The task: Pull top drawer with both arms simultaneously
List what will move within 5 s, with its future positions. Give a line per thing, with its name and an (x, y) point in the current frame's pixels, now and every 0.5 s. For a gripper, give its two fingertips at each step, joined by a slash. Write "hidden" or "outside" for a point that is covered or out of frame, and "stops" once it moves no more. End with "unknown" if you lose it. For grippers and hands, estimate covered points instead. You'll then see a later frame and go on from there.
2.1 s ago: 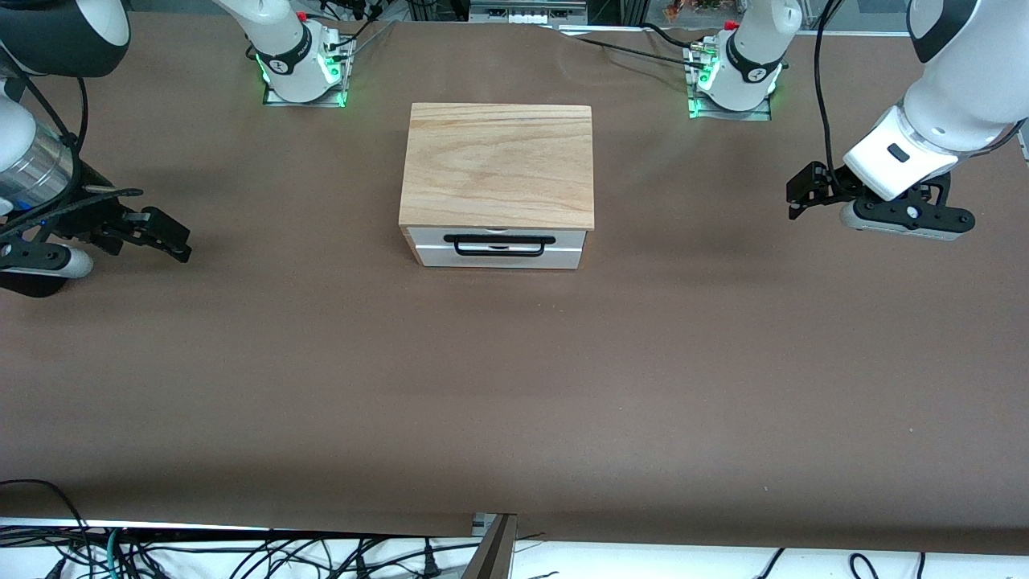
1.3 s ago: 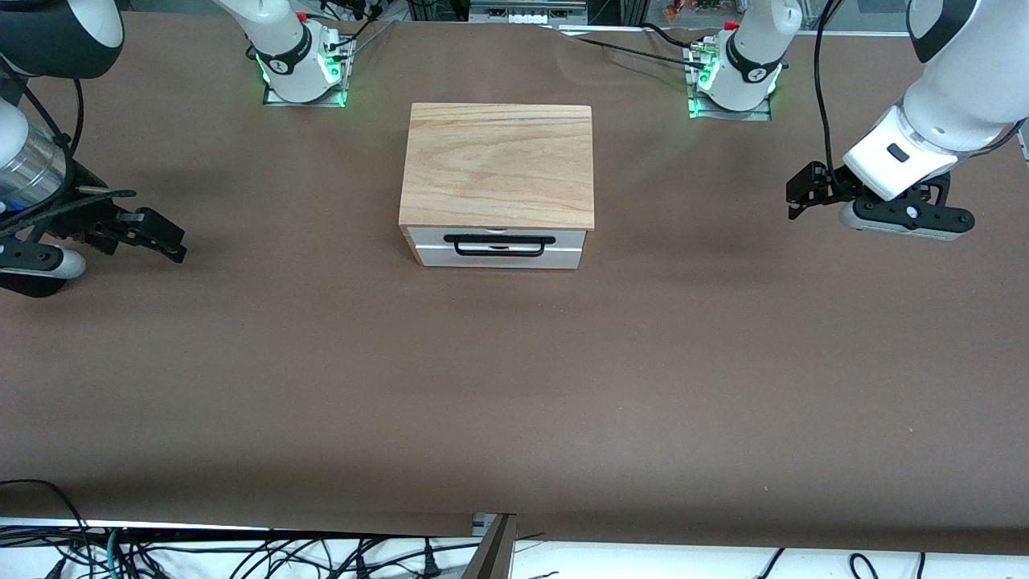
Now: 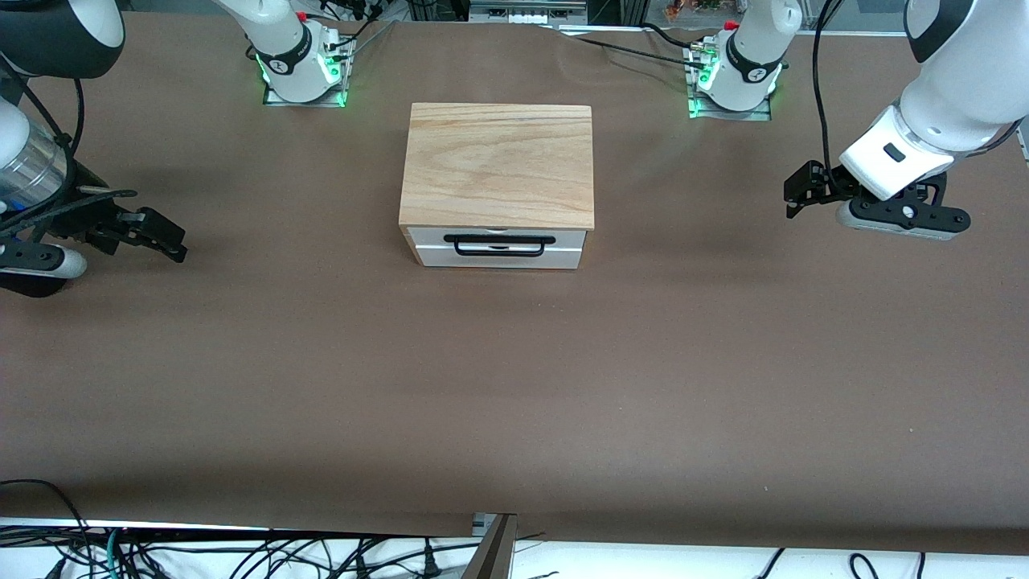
robot's left gripper: (791, 212)/(852, 221) (790, 210)/(851, 219) (763, 203)/(819, 214) (689, 201)/(732, 215) (622, 211)/(641, 233) (554, 218)/(559, 240) (550, 239)/(551, 260) (535, 243)/(536, 258) (530, 245)/(531, 253) stops
robot's right gripper: (118, 249)/(179, 256) (117, 249)/(179, 256) (149, 258)/(209, 263) (240, 266)/(291, 266) (342, 292)/(378, 292) (406, 306)/(429, 299) (438, 300)/(449, 288) (456, 287)/(462, 271) (463, 265)/(463, 248) (469, 258)/(468, 240) (469, 255)/(467, 239)

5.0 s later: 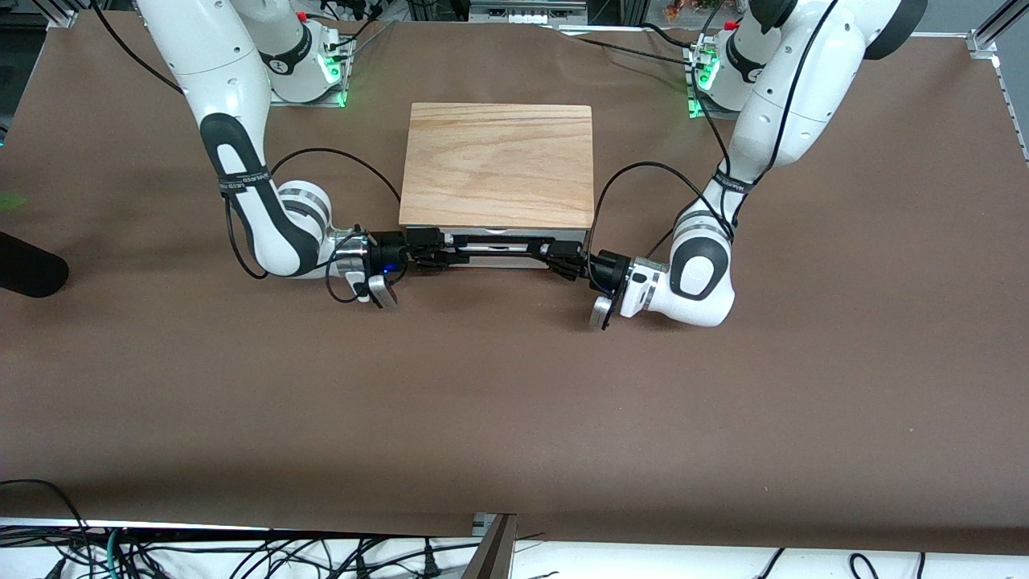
wooden top drawer with white front and black handle: (497, 183) (497, 183) (497, 183) (497, 183) (497, 184) (497, 191) (497, 211) (497, 226) (497, 235) (497, 244) (497, 249)
robot's left gripper: (528, 247)/(529, 250) (528, 247)/(529, 251) (528, 247)/(529, 251) (529, 247)/(529, 251) (529, 248)/(529, 251) (528, 257)/(529, 261) (529, 278)/(530, 280) (529, 291)/(530, 294) (529, 297)/(530, 300) (526, 302)/(529, 312) (536, 302)/(538, 315)
robot's right gripper: (470, 255)/(467, 240) (463, 256)/(459, 240) (467, 252)/(464, 243) (468, 251)/(466, 245) (468, 251)/(467, 247) (467, 260)/(466, 257) (467, 282)/(466, 279) (467, 296)/(466, 293) (467, 302)/(466, 299) (464, 317)/(463, 314) (448, 343)/(446, 338)

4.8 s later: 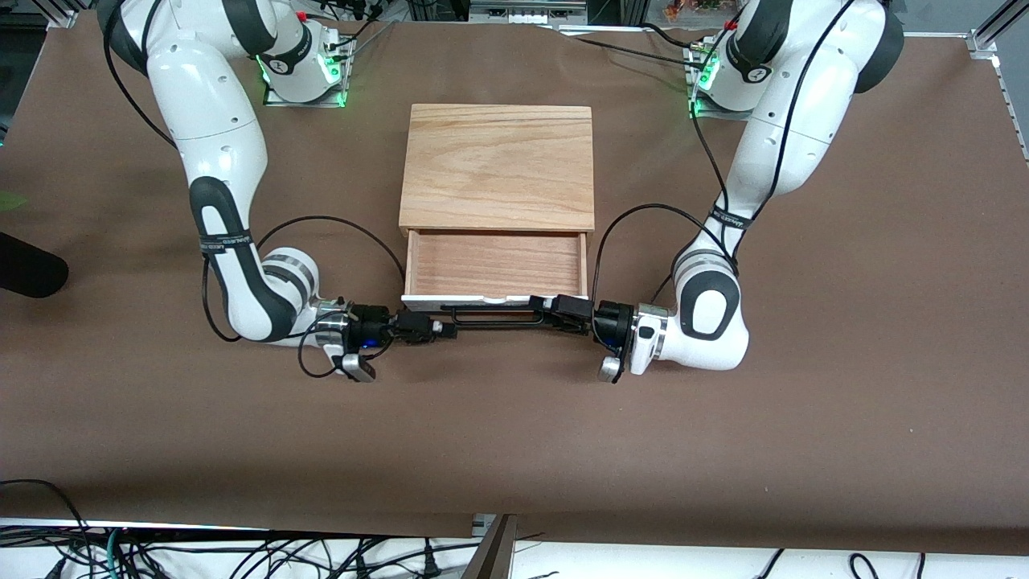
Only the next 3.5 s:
robot's left gripper: (530, 301)/(533, 314) (546, 309)/(547, 323) (566, 317)/(575, 340) (607, 297)/(633, 325) (702, 249)/(744, 276) (795, 221)/(859, 238) (831, 215)/(895, 225) (832, 200)/(897, 209)
robot's right gripper: (459, 330)/(458, 327) (443, 348)/(440, 337) (432, 357)/(428, 348) (400, 365)/(414, 364) (324, 369)/(356, 360) (183, 344)/(235, 330) (104, 284)/(161, 275) (111, 244)/(172, 243)

